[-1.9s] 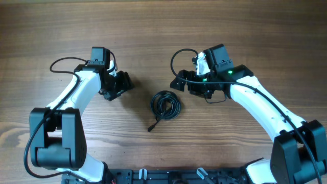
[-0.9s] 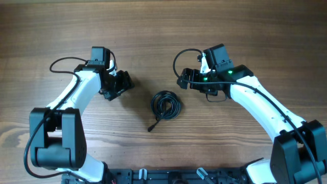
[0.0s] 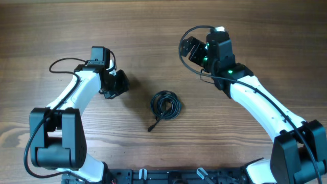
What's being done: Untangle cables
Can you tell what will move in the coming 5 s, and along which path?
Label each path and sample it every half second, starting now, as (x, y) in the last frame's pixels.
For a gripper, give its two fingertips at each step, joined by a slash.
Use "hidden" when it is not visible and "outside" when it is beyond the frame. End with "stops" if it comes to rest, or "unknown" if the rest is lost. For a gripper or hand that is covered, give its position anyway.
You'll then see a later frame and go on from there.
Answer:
black cable bundle: (165, 106) (165, 106) (165, 106) (165, 106) (165, 104) (159, 91) (153, 78) (152, 73) stops
robot's left gripper: (128, 89)/(128, 89) (128, 88)/(128, 88) (128, 87)/(128, 86) (127, 87)/(129, 87) (135, 91)/(136, 91) (125, 93)/(127, 89) (135, 90)/(136, 84) (138, 91)/(139, 84) (137, 87)/(138, 79) (142, 89)/(143, 81) (143, 88)/(144, 82)
robot's right gripper: (183, 42)/(201, 53) (188, 71)/(200, 82) (178, 103)/(185, 105) (170, 110)/(177, 112) (172, 108)/(173, 109) (167, 88)/(167, 88) (158, 77)/(158, 77) (156, 71)/(157, 71) stops

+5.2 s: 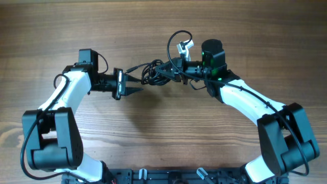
black cable bundle: (155, 73) (156, 73) (159, 79) (186, 78) (195, 77) (186, 81) (181, 83) (177, 81) (173, 78) (168, 78) (158, 82)
robot's left gripper: (143, 88)/(144, 82) (144, 86)/(144, 83) (144, 81)/(144, 81) (146, 69)/(146, 69) (153, 85)/(157, 72) (155, 93)/(161, 79) (163, 86)/(165, 84) (160, 67)/(161, 67) (152, 62)/(152, 62) (138, 62)/(138, 62) (126, 64)/(126, 64)
robot's right gripper: (156, 70)/(156, 70) (156, 70)/(156, 70) (166, 84)/(167, 84) (196, 86)/(197, 86) (205, 84)/(206, 84) (194, 87)/(194, 88) (189, 89)/(189, 89) (189, 89)/(189, 89) (189, 87)/(189, 87) (188, 85)/(188, 85) (179, 86)/(186, 89)

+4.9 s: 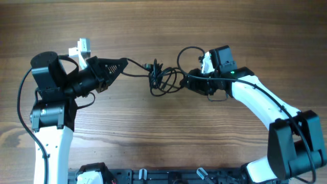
black cable bundle: (161, 78) (145, 99) (150, 99) (155, 99) (160, 102) (163, 101) (166, 100) (164, 94) (145, 94) (137, 99) (139, 100)
robot's left gripper: (125, 62)/(125, 62) (146, 73)/(146, 73) (153, 73)/(153, 73) (155, 74)/(155, 74) (155, 75)/(155, 75) (156, 77)/(156, 77) (164, 67)/(164, 67) (145, 65)/(145, 65) (134, 68)/(134, 68) (159, 81)/(159, 81) (155, 76)/(175, 74)
robot's right gripper: (181, 84)/(188, 87) (171, 77)/(173, 79) (166, 81)/(170, 90) (163, 80)/(169, 93) (158, 89)/(168, 104) (162, 84)/(171, 99) (166, 94)/(167, 95) (176, 87)/(180, 91) (187, 74)/(194, 81) (198, 70)/(206, 79) (206, 76)/(215, 86)

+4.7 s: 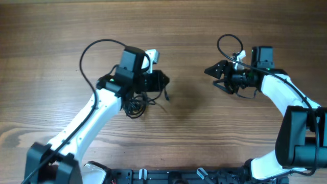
black cable bundle: (140, 100) (138, 99) (137, 99) (139, 99) (150, 95) (161, 93) (169, 94) (177, 95) (176, 94) (174, 89) (179, 86)
robot's left gripper: (164, 80)/(169, 80) (143, 61)/(162, 57) (106, 90)/(116, 83) (112, 98)/(120, 90) (138, 93)/(138, 93) (149, 80)/(149, 80) (165, 72)/(165, 73) (172, 75)/(172, 75) (170, 71)/(170, 72) (149, 59)/(149, 59) (120, 63)/(120, 63)
robot's right gripper: (205, 72)/(213, 82) (207, 77)/(216, 87) (207, 79)/(217, 89) (202, 89)/(214, 97) (187, 99)/(194, 102) (184, 79)/(188, 76) (184, 69)/(189, 72) (186, 67)/(191, 76) (185, 78)/(185, 78) (188, 82)/(188, 82) (209, 82)/(209, 83)

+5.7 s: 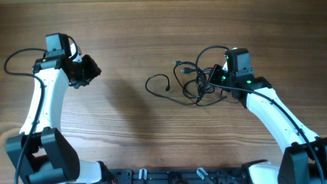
black cable bundle: (193, 85) (181, 88) (172, 89) (171, 86) (171, 84) (171, 85) (171, 88) (171, 87) (172, 88) (172, 89) (173, 85)
robot's left gripper: (95, 76)/(101, 71) (138, 68)/(147, 61) (148, 64)/(156, 59) (156, 67)/(161, 60) (166, 74)/(170, 64) (172, 78)/(175, 68) (169, 75)/(173, 63) (160, 70)/(164, 57) (167, 78)/(170, 64) (175, 86)/(180, 74) (177, 76)/(178, 76)
robot's right gripper: (209, 73)/(211, 74) (188, 71)/(189, 71) (179, 68)/(180, 68) (177, 64)/(178, 64) (177, 64)/(177, 63) (177, 67)/(177, 66) (177, 68)/(177, 68) (177, 71)/(177, 70) (177, 74)/(177, 73) (178, 75)/(178, 74) (177, 78)/(177, 77)

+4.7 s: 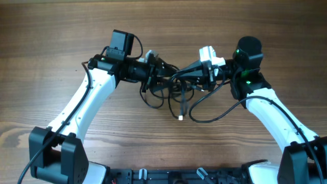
black cable bundle: (173, 89) (173, 82) (165, 84) (163, 84) (162, 77) (167, 78) (170, 83) (174, 91) (179, 99) (176, 97) (171, 94)
robot's left gripper: (176, 84)/(179, 76) (174, 75)/(174, 75) (148, 70)/(148, 70) (105, 63)/(105, 62) (126, 78)/(128, 64) (145, 73)/(150, 59) (159, 79)/(165, 63) (171, 87)/(179, 73) (178, 93)/(184, 84) (176, 90)/(176, 90) (125, 67)/(126, 66)
robot's right gripper: (178, 76)/(178, 74) (176, 77)/(176, 76) (177, 88)/(177, 87) (181, 98)/(181, 97) (177, 75)/(177, 74) (180, 82)/(180, 81) (180, 84)/(180, 83) stops

